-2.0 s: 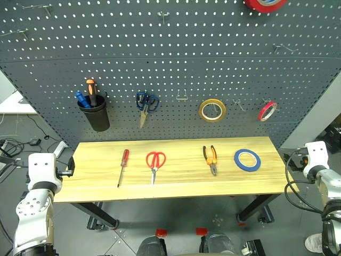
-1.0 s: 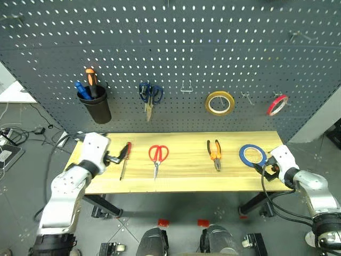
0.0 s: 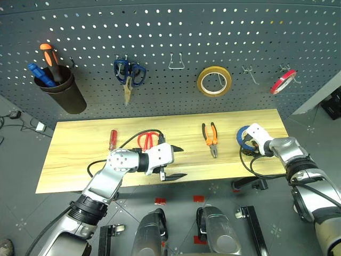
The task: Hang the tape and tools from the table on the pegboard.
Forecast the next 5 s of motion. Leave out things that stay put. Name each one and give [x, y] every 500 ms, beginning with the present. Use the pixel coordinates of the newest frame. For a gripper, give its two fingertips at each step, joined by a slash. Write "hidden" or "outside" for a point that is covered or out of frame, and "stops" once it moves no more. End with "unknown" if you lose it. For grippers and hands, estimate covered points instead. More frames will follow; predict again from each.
blue tape roll: [249, 138] [254, 138] [268, 127] [266, 90] [257, 88] [248, 85] [250, 83] [251, 83] [249, 82] [250, 83] [253, 84]
orange-handled pliers: [211, 140] [212, 140] [213, 140] [211, 140] [211, 140] [211, 140] [210, 139] [210, 139] [193, 134] [166, 44] [175, 16]
left gripper: [188, 174]/[184, 150] [194, 172]/[189, 148] [204, 153]/[194, 131] [208, 134]/[196, 112] [184, 154]/[176, 132] [160, 174]/[156, 151] [162, 175]/[158, 153] [164, 173]/[159, 150] [162, 160]/[150, 141] [155, 138]/[136, 124] [167, 126]/[151, 109]
right gripper: [242, 150]/[247, 139] [248, 149]/[251, 144] [260, 142]/[264, 138] [247, 111]/[253, 106] [226, 127]/[238, 122] [206, 143]/[224, 139] [204, 142]/[219, 140] [208, 141]/[215, 140] [190, 140]/[199, 138] [158, 60]/[178, 47] [161, 22]/[183, 5]

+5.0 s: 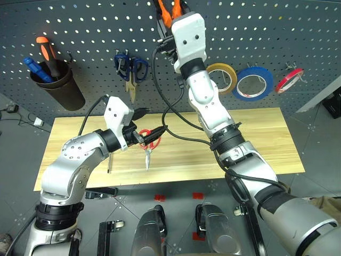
blue tape roll: [253, 84] [257, 81] [261, 82] [263, 83] [263, 83] [263, 83] [263, 83] [261, 82] [258, 81] stops
orange-handled pliers: [175, 16] [176, 32] [186, 43] [189, 46] [189, 46] [189, 47] [189, 47] [187, 46] [184, 46] stops
red-handled scissors: [149, 145] [150, 143] [151, 142] [152, 142] [152, 142] [154, 144] [157, 146] [155, 135] [133, 95] [135, 87] [133, 83]
left gripper: [167, 126]/[151, 109] [163, 121]/[146, 105] [163, 126]/[145, 112] [161, 143]/[141, 138] [158, 153]/[140, 150] [157, 154]/[145, 152] [156, 155]/[150, 153] [152, 146]/[149, 144] [133, 110]/[128, 109] [135, 99]/[132, 98] [130, 110]/[122, 109]
right gripper: [161, 22]/[183, 5] [169, 42]/[189, 33] [173, 57]/[205, 52] [174, 100]/[199, 91] [172, 133]/[191, 121] [176, 150]/[191, 134] [184, 162]/[195, 142] [190, 159]/[200, 134] [190, 146]/[202, 120] [186, 133]/[199, 107] [175, 136]/[189, 110]

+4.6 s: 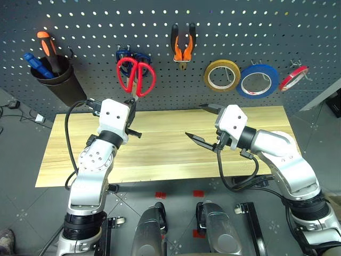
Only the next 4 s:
blue tape roll: [257, 81] [257, 80] [257, 80] [257, 79] [256, 79] [251, 81] [248, 86] [245, 87] [241, 88]
orange-handled pliers: [183, 46] [183, 45] [183, 44] [182, 43] [181, 43] [178, 47] [178, 54] [176, 56] [173, 59]
red-handled scissors: [135, 87] [133, 82] [131, 76] [130, 72] [127, 73] [123, 76] [126, 81] [127, 83] [127, 85]
red-handled screwdriver: [112, 145] [111, 144] [111, 144] [110, 143] [107, 137] [84, 100] [39, 34] [48, 55] [62, 71]
left gripper: [135, 99]/[131, 98] [129, 112]/[120, 111] [123, 125]/[109, 125] [118, 136]/[102, 136] [111, 133]/[105, 132] [89, 97]/[80, 95] [42, 22]/[28, 20] [41, 30]/[16, 27] [42, 32]/[9, 28]
right gripper: [185, 133]/[199, 106] [172, 137]/[187, 111] [159, 141]/[175, 117] [150, 143]/[166, 121] [154, 139]/[170, 115] [161, 126]/[179, 100] [163, 115]/[182, 92] [157, 111]/[177, 88] [152, 107]/[172, 84]

